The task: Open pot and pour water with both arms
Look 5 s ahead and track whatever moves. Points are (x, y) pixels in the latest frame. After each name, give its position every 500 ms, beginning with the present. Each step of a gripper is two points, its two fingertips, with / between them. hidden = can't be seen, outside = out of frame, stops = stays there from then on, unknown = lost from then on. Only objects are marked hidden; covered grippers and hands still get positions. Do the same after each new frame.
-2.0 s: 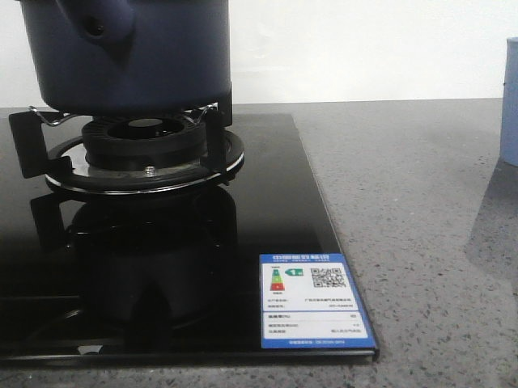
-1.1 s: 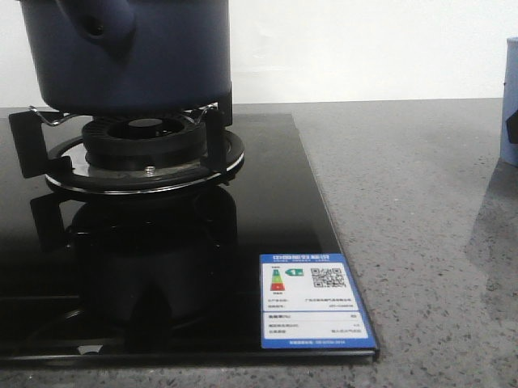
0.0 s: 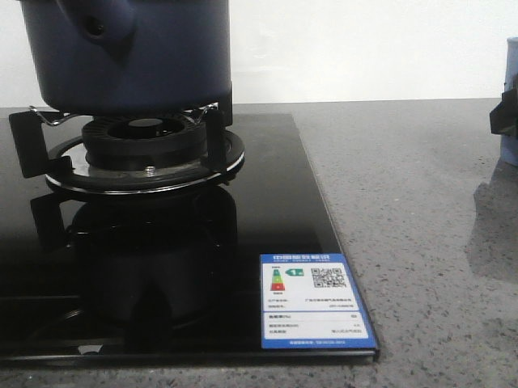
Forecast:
light blue cup: (510, 104) (513, 103) (497, 73) (474, 34) hidden (300, 2) (298, 6) (289, 2) hidden hidden hidden
right gripper: (493, 122)/(516, 116) (500, 121)/(516, 116) (470, 85)/(510, 78) (427, 37)/(500, 28) outside outside (265, 2)/(295, 0) (262, 0)/(291, 0) outside outside outside

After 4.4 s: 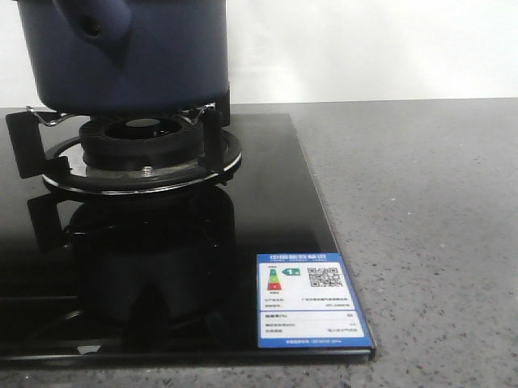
light blue cup: hidden hidden hidden hidden hidden hidden hidden hidden (513, 53) hidden (516, 136)
right gripper: outside outside outside outside outside outside outside outside (504, 38)/(516, 34) outside (512, 121)/(516, 117)

